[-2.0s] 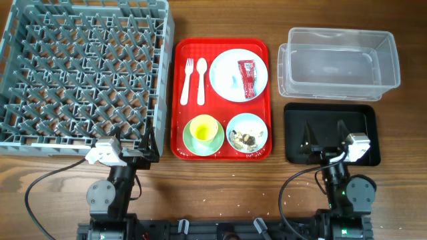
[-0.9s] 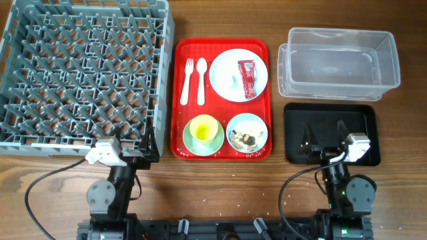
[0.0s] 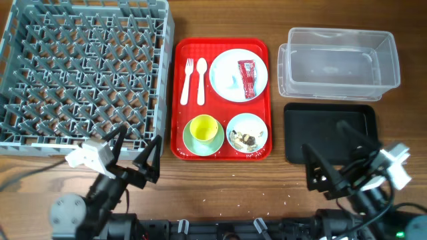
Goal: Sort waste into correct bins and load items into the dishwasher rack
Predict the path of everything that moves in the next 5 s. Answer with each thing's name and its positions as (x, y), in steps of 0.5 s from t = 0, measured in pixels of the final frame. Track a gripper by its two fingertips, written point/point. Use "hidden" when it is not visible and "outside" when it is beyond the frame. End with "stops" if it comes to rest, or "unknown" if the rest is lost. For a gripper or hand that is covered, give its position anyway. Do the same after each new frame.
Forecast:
yellow cup: (204, 129) (204, 129) (204, 129) (207, 125) (220, 102) (204, 97) (187, 102) (183, 103) (180, 105) (165, 97) (131, 98)
robot's left gripper: (125, 125)/(158, 135) (116, 115)/(151, 111) (101, 142)/(137, 127) (102, 144)/(137, 129) (142, 118)/(169, 113) (176, 100)/(171, 92) (176, 109)/(172, 109) (176, 110)/(173, 109) (176, 110)/(173, 109) (159, 101)/(156, 99) (122, 109)/(132, 100)
robot's right gripper: (305, 142)/(339, 121) (260, 96)/(286, 96) (212, 130)/(223, 129) (222, 124)/(222, 124) (248, 90)/(248, 90) (223, 91)/(223, 91) (192, 98)/(192, 98) (192, 98)/(192, 97) (191, 100)/(194, 91) (242, 101)/(255, 92) (279, 127)/(298, 115)

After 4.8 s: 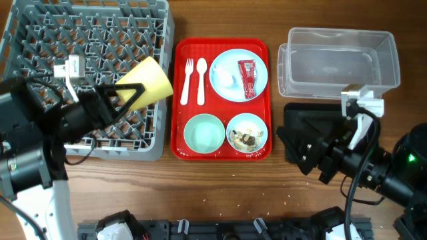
yellow cup: (145, 84) (110, 119) (130, 131) (138, 137) stops
red wrapper: (248, 78) (248, 78) (248, 78) (248, 78) (248, 78) (247, 78) (247, 79) (278, 66) (313, 53) (303, 67) (303, 67)
robot's left gripper: (140, 92)/(142, 88) (97, 134)/(112, 120) (122, 134)/(140, 124) (111, 116)/(145, 100) (92, 126)/(137, 125) stops
robot's right gripper: (278, 128)/(296, 115) (278, 124)/(297, 113) (277, 125)/(296, 115) (275, 127)/(294, 119) (247, 110)/(267, 109) (234, 81)/(251, 80) (248, 85)/(253, 85) (255, 79)/(255, 79) (304, 60)/(322, 64) (218, 73)/(237, 72) (234, 85)/(236, 85)

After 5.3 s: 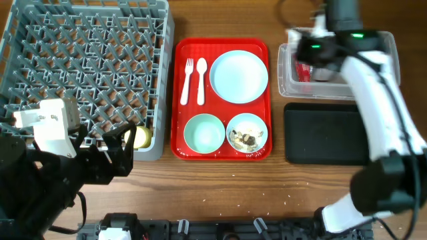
light blue bowl: (247, 133) (247, 133) (247, 133) (247, 133) (247, 133) (247, 133) (250, 132) (274, 129) (302, 123) (312, 117) (245, 129)
rice and food scraps: (246, 139) (246, 139) (246, 139) (246, 139) (246, 139) (246, 139) (249, 138) (277, 142) (309, 147) (314, 144) (314, 135)
robot's right gripper: (302, 55)/(304, 55) (306, 67)/(325, 73) (251, 133)/(262, 133) (230, 138)/(237, 137) (233, 139)/(239, 139) (231, 150)/(239, 148) (227, 137)/(230, 137) (270, 122)/(270, 122) (308, 116)/(307, 116) (312, 110)/(312, 110) (229, 135)/(234, 133)

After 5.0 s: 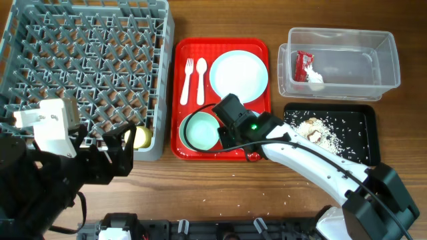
green bowl: (199, 131) (199, 131) (199, 131) (199, 131) (199, 131) (199, 131) (199, 131) (199, 131) (199, 130) (109, 67) (106, 69)
robot's left gripper: (88, 126)/(134, 125) (88, 126)/(134, 125) (88, 126)/(134, 125) (88, 126)/(134, 125) (127, 134)/(153, 127) (151, 150)/(176, 145) (150, 147)/(174, 141) (171, 137)/(190, 134) (180, 134)/(180, 134) (100, 70)/(100, 70) (95, 70)/(95, 70)
robot's right gripper: (229, 135)/(234, 133) (282, 132)/(323, 115) (308, 122)/(345, 119) (302, 123)/(337, 120) stops

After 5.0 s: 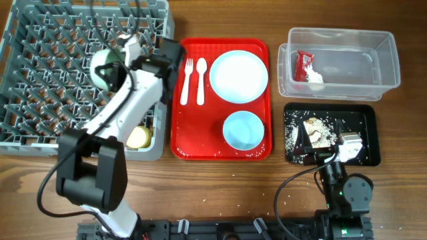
green bowl: (106, 69) (109, 74) (125, 82) (129, 83) (129, 83) hidden hidden (129, 83) stops
white plastic fork: (187, 81) (187, 81) (187, 81) (187, 81) (172, 86) (149, 93) hidden hidden hidden hidden hidden
robot's left gripper: (95, 70)/(95, 70) (101, 73)/(106, 74) (170, 78)/(193, 77) (184, 79)/(197, 80) (189, 77)/(189, 77) (144, 83)/(148, 83) (187, 81)/(199, 79) (196, 89)/(196, 89) (145, 78)/(148, 78) (201, 63)/(219, 63) (205, 81)/(205, 81)

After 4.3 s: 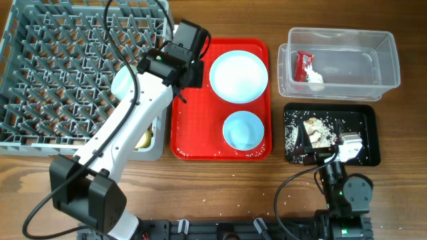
light blue bowl: (243, 131) (243, 131) (243, 131) (240, 130) (180, 98) (72, 75) (73, 74) (91, 81) (104, 86) stops
light blue plate: (239, 77) (236, 79) (232, 81) (230, 83) (230, 83) (230, 83) (230, 83) (230, 83) (230, 83) (231, 87) (141, 51)
robot's left gripper: (175, 69)/(194, 72) (212, 83)/(212, 82) (205, 110)/(221, 109) (221, 128)/(221, 129) (158, 86)/(158, 86) (52, 76)/(52, 76) (65, 71)/(65, 71) (79, 62)/(95, 66) (184, 82)/(212, 83) (201, 89)/(202, 89) (126, 54)/(126, 54)

